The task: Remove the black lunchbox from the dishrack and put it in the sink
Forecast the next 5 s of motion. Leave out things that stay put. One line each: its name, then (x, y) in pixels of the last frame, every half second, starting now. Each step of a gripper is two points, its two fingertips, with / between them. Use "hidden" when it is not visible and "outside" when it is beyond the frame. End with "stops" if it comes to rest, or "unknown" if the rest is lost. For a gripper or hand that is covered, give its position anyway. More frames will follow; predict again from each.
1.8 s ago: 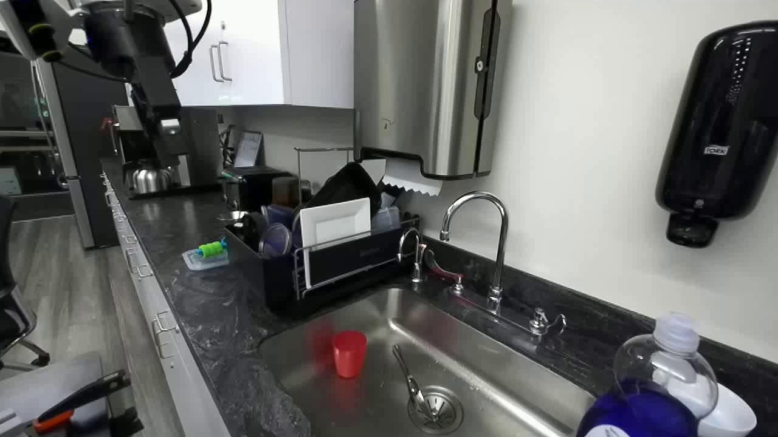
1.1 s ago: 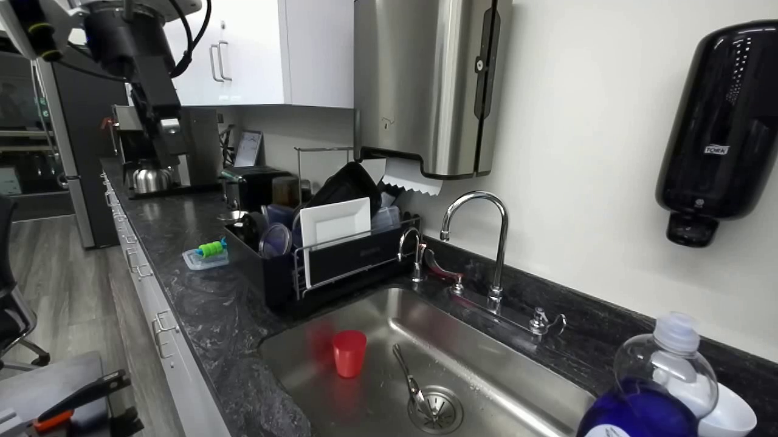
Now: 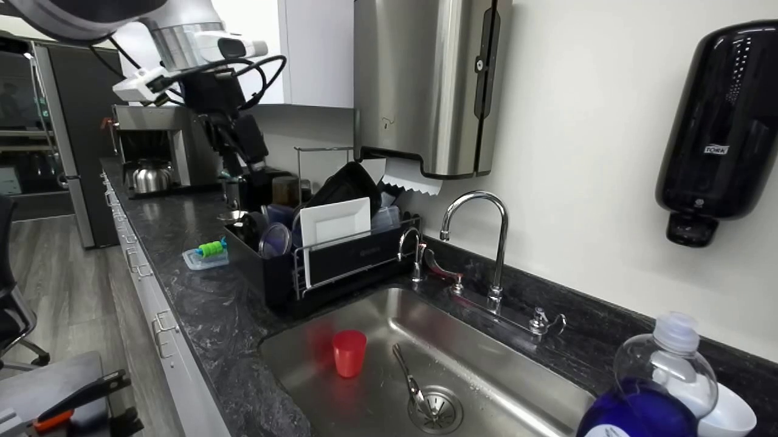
gripper: (265, 182)/(240, 176) (287, 195)/(257, 182) (316, 192)/(284, 177) (335, 187)/(302, 171) (336, 191)/(302, 175) (336, 191)/(301, 174) (332, 189)/(297, 174) (332, 183)/(296, 171) (330, 192)/(294, 180) (324, 196)/(288, 185) (315, 195)/(297, 190)

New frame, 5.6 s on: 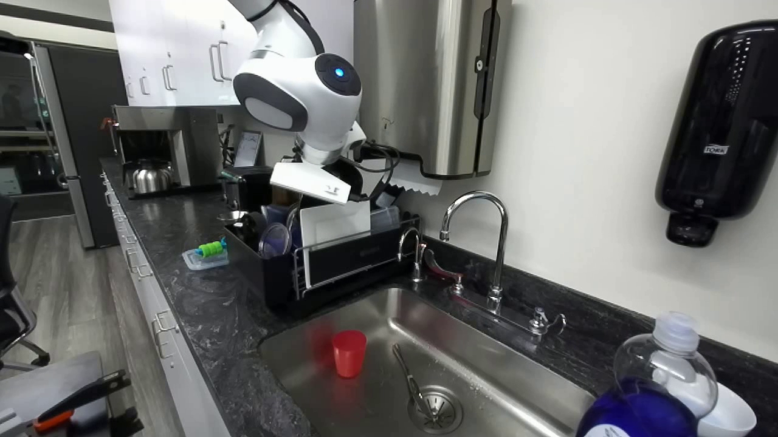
black plastic lunchbox: (332, 197) (326, 179) (309, 161) (293, 157) (286, 163) (281, 171) (294, 169) (315, 174) (339, 195) (341, 235) (349, 266)
gripper: (308, 193)/(306, 192) (307, 177)/(304, 177) (290, 151)/(288, 150) (273, 142)/(270, 142) (260, 140)/(257, 139) (261, 154)/(258, 154) (268, 152)/(265, 151) (287, 155)/(284, 155) (314, 181)/(311, 180) (317, 226)/(313, 226) (319, 251)/(316, 251)

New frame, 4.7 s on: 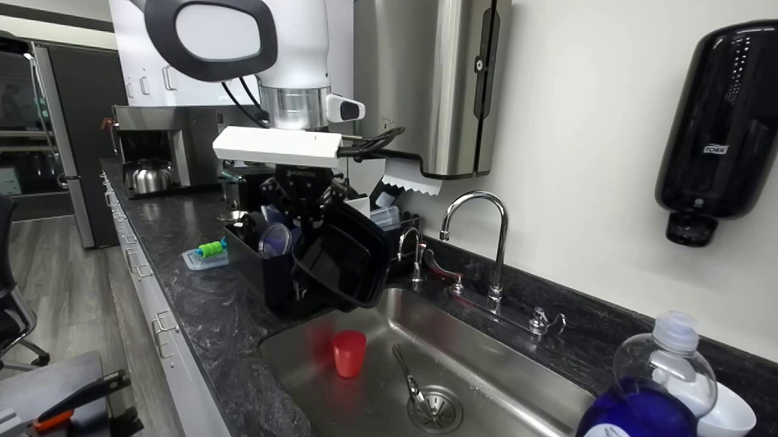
black plastic lunchbox: (342, 254) (356, 276) (385, 300) (413, 318) (434, 339) (454, 362) (469, 372) (472, 375) stops
gripper: (315, 239)/(312, 239) (328, 260)/(324, 260) (357, 283)/(354, 283) (379, 300)/(376, 300) (400, 319)/(396, 319) (418, 341)/(414, 341) (432, 357)/(429, 356) (437, 357)/(433, 356) (436, 356)/(432, 356) (436, 356)/(432, 356) (432, 361)/(429, 361)

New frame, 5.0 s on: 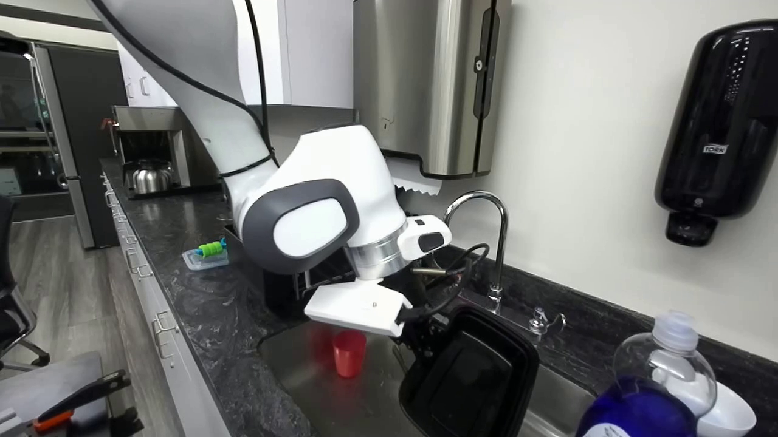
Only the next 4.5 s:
black plastic lunchbox: (470, 381) (477, 395) (484, 409) (490, 422) (490, 430) stops
gripper: (432, 361)/(429, 361) (435, 393)/(432, 392) (442, 413)/(439, 412) (450, 426)/(446, 425) (451, 436)/(448, 436) outside outside (477, 428)/(441, 422) (490, 403)/(440, 396) (496, 375)/(441, 367)

